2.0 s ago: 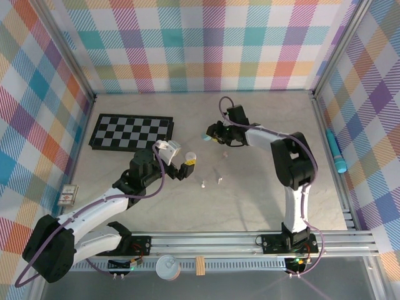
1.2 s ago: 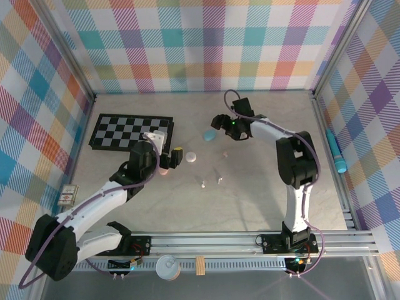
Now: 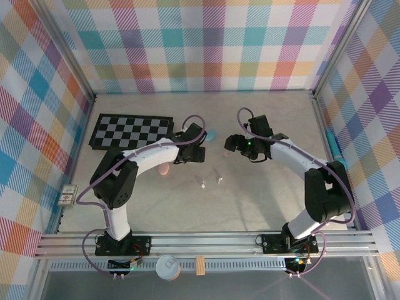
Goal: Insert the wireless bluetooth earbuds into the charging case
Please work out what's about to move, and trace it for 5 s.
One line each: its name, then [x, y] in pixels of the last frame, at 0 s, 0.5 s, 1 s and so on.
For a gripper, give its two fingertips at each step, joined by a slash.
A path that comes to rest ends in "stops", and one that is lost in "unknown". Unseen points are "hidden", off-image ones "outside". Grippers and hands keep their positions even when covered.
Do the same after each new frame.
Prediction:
white round charging case: hidden hidden hidden hidden [202, 150] [210, 149] [211, 150] [212, 151] [214, 151] [215, 158] [215, 158]
robot's left gripper: [181, 154]/[198, 155] [183, 157]/[196, 158] [183, 157]/[195, 158] [184, 157]/[194, 158] [197, 148]/[206, 154] [208, 148]/[215, 155] [209, 149]/[215, 156] [207, 147]/[218, 160] [203, 146]/[211, 159] [213, 157]/[213, 166] [216, 158]/[215, 161]
robot's right gripper: [227, 147]/[240, 152] [227, 149]/[240, 154] [227, 148]/[240, 153] [230, 146]/[242, 152] [226, 143]/[235, 148] [218, 145]/[224, 149] [213, 150]/[216, 152] [214, 150]/[216, 151] [217, 148]/[219, 146] [219, 159]/[219, 157] [220, 159]/[220, 157]

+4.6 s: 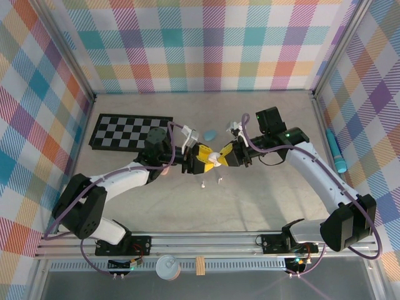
white round charging case: [215, 159] [215, 158] [215, 157] [215, 155] [213, 154] [212, 153] [208, 154] [203, 161] [201, 163] stops
robot's left gripper: [215, 156]/[213, 164] [216, 158]/[215, 161] [216, 157]/[215, 160] [214, 157]/[213, 160] [212, 155]/[212, 158] [211, 153]/[212, 157] [208, 155]/[208, 159] [201, 162]/[202, 166] [199, 165]/[200, 169] stops
robot's right gripper: [219, 160]/[219, 158] [220, 159]/[220, 157] [220, 159]/[221, 151] [222, 144]/[228, 137] [220, 158]/[226, 146] [215, 154]/[224, 143] [221, 148]/[233, 140] [230, 159]/[244, 163] [226, 168]/[237, 172] [217, 169]/[228, 173] [219, 176]/[226, 178]

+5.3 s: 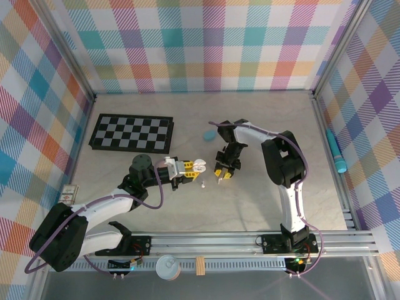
white round charging case: [199, 166] [199, 166] [199, 166] [199, 166] [198, 166] [200, 164] [204, 161] [210, 159] [213, 157] stops
white earbud: [219, 180] [219, 180] [219, 180] [219, 180] [219, 180] [220, 174] [222, 162] [221, 157] [218, 155] stops
robot's left gripper: [197, 167]/[198, 171] [197, 167]/[198, 171] [197, 167]/[198, 171] [197, 168]/[198, 172] [197, 168]/[198, 172] [197, 166]/[198, 169] [203, 164]/[204, 167] [209, 160]/[210, 163] [212, 161]/[214, 163] stops
robot's right gripper: [218, 176]/[223, 178] [218, 176]/[222, 178] [218, 177]/[222, 178] [217, 177]/[222, 179] [219, 178]/[221, 179] [219, 168]/[221, 169] [223, 158]/[226, 159] [223, 152]/[225, 153] [220, 150]/[222, 151] stops

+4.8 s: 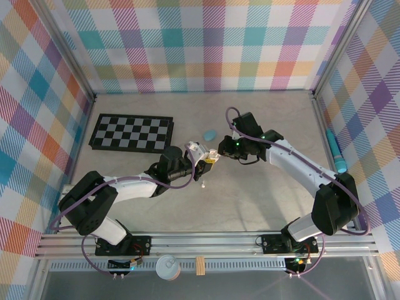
white round charging case: [213, 156] [213, 155] [213, 154] [212, 152] [212, 151] [211, 149] [206, 146] [186, 136] [170, 128] stops
white earbud: [217, 155] [217, 155] [216, 154] [215, 154] [214, 153] [214, 152] [208, 148] [189, 137] [173, 128] stops
white earbud: [203, 184] [203, 184] [203, 184] [203, 184] [203, 184] [203, 184] [203, 184] [203, 184] [203, 184] [204, 186] [213, 184]
robot's left gripper: [212, 158]/[214, 161] [212, 158]/[214, 161] [212, 157]/[214, 159] [212, 155]/[214, 157] [212, 153]/[214, 156] [212, 153]/[214, 155] [207, 149]/[210, 151] [181, 134]/[184, 136] [168, 130]/[171, 132] stops
robot's right gripper: [219, 152]/[221, 152] [218, 151]/[220, 152] [218, 151]/[220, 152] [217, 153]/[219, 154] [217, 151]/[224, 153] [219, 150]/[226, 152] [220, 153]/[232, 156] [216, 160]/[227, 163] [192, 179]/[202, 181] [191, 187]/[200, 187] [203, 183]/[214, 183]

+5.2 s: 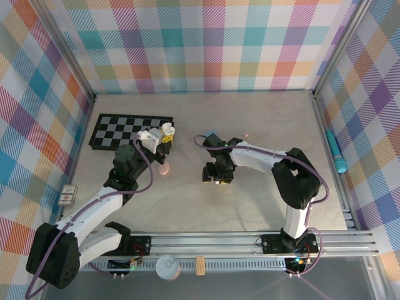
white round charging case: [168, 129] [169, 130] [173, 130] [175, 131] [177, 133] [177, 133] [178, 134] [180, 136] [185, 139] [196, 145] [207, 152]
white earbud: [171, 130] [173, 130] [176, 131] [178, 133] [180, 134] [181, 134] [181, 135] [184, 138] [188, 141] [199, 148] [209, 155]
white earbud: [218, 182] [219, 182] [219, 182] [217, 183] [217, 183] [217, 183] [217, 182] [219, 176] [221, 170] [220, 164] [219, 159]
robot's left gripper: [167, 133]/[170, 135] [169, 134]/[172, 136] [172, 133]/[174, 136] [174, 134]/[177, 136] [176, 135]/[178, 138] [176, 136]/[179, 139] [177, 136]/[179, 139] [177, 136]/[179, 139] [186, 144]/[188, 147] [203, 154]/[205, 157] [212, 159]/[213, 162]
robot's right gripper: [207, 182]/[219, 182] [208, 177]/[221, 177] [208, 180]/[219, 180] [211, 183]/[222, 183] [213, 180]/[223, 180] [213, 181]/[220, 182] [215, 182]/[220, 182] [217, 181]/[221, 181] [221, 164]/[225, 164] [226, 150]/[231, 150] [225, 145]/[228, 145]

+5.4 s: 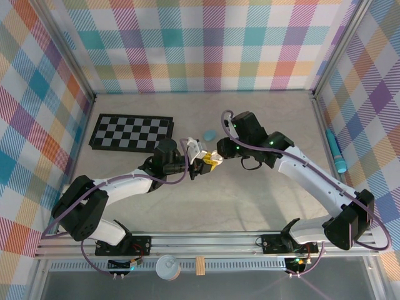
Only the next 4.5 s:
white round charging case: [216, 157] [216, 157] [216, 157] [216, 157] [216, 155] [217, 155] [216, 156] [215, 157] [212, 153] [211, 146]
robot's left gripper: [216, 160]/[217, 163] [216, 158]/[217, 161] [216, 158]/[217, 161] [216, 159]/[217, 162] [217, 157]/[218, 160] [217, 157]/[218, 160] [217, 157]/[218, 160] [215, 158]/[216, 161] [210, 154]/[211, 157] [210, 145]/[211, 149]
robot's right gripper: [219, 148]/[223, 147] [218, 151]/[221, 150] [218, 153]/[221, 152] [216, 154]/[221, 153] [215, 152]/[225, 150] [223, 150]/[233, 149] [219, 150]/[231, 149] [215, 144]/[233, 143] [214, 146]/[231, 145] [220, 147]/[236, 145]

